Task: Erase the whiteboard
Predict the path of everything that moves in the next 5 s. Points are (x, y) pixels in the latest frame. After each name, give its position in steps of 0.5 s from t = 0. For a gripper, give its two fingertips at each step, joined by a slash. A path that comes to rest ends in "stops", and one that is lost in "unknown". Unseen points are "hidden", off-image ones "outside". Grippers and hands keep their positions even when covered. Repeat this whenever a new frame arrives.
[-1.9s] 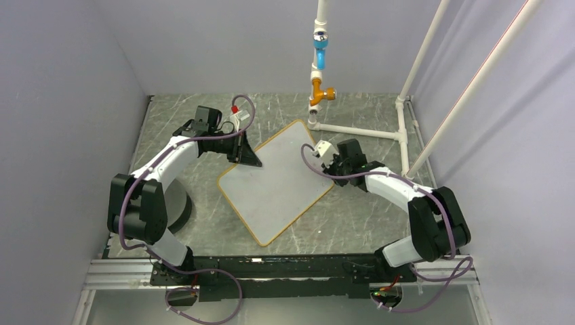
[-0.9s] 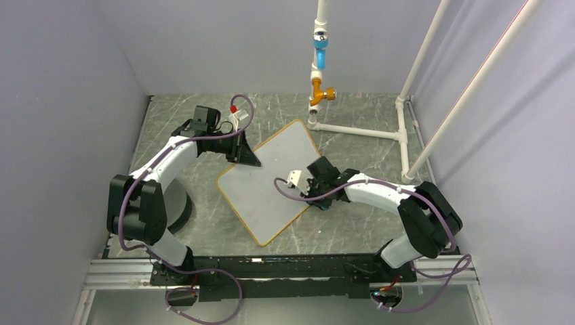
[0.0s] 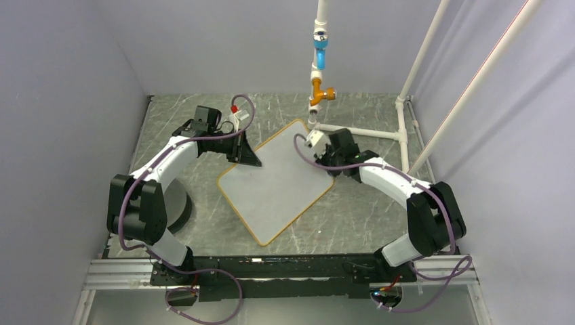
yellow-framed whiteboard: (278, 182) (278, 183) (279, 184) (279, 185) (284, 182) (289, 184) (290, 188) (289, 188) (283, 180) (270, 163) (261, 150)
blue and black eraser: hidden (333, 176) (325, 180) (302, 171) (305, 153) (293, 164) hidden hidden (324, 171) (332, 177) (349, 170)
robot's left gripper: (261, 164)/(261, 164) (261, 165)/(261, 165) (262, 166)/(263, 166) (263, 167)/(264, 167) (266, 166)/(266, 166) (271, 172)/(271, 172) (271, 172)/(271, 172) (272, 167)/(272, 167) (264, 166)/(264, 166) (252, 144)/(253, 144) (248, 132)/(248, 132)
robot's right gripper: (326, 167)/(327, 166) (313, 178)/(314, 177) (321, 188)/(322, 187) (320, 149)/(321, 148) (287, 172)/(288, 170) (278, 188)/(278, 187) (305, 146)/(305, 145) (285, 210)/(285, 209) (326, 166)/(326, 165) (333, 168)/(333, 167) (347, 174)/(348, 173)

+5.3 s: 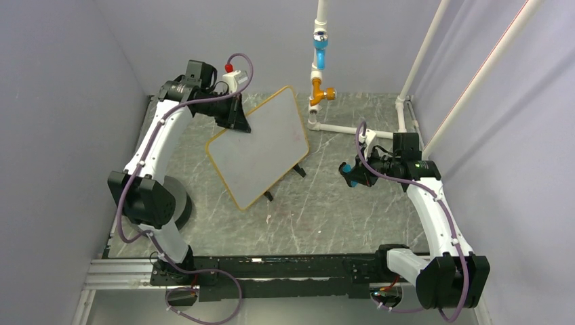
blue and black eraser: (348, 175) (347, 175) (347, 176) (347, 177) (350, 178) (359, 181) (365, 184) hidden (352, 184) stops
robot's left gripper: (250, 130)/(250, 130) (253, 130)/(253, 130) (249, 133)/(257, 134) (238, 125)/(254, 128) (226, 115)/(245, 119) (195, 126)/(223, 136) (190, 142)/(218, 151) (192, 142)/(219, 151) (194, 145)/(221, 155) (194, 145)/(221, 155) (183, 137)/(212, 147)
robot's right gripper: (347, 175)/(348, 174) (347, 176)/(347, 175) (346, 177)/(346, 176) (346, 177)/(346, 176) (346, 178)/(347, 177) (358, 182)/(359, 182) (351, 181)/(367, 170) (343, 196)/(358, 181) (339, 194)/(356, 180) (348, 173)/(368, 160) (369, 135)/(399, 124)

